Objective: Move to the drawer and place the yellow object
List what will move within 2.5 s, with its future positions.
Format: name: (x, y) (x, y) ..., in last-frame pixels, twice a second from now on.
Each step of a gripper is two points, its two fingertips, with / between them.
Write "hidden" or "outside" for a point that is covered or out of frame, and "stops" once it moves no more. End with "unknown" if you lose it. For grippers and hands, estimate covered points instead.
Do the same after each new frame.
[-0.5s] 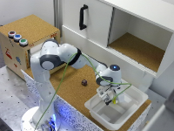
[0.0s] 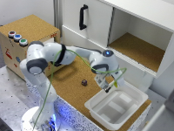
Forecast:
yellow block: (116, 84) (94, 70) (72, 56) (52, 46) (45, 50) (46, 52)
gripper: (118, 83)/(116, 80) (103, 61)/(100, 59) (79, 46)/(75, 44) (55, 42)/(51, 41) (47, 47)/(44, 47) (49, 50)/(46, 51)

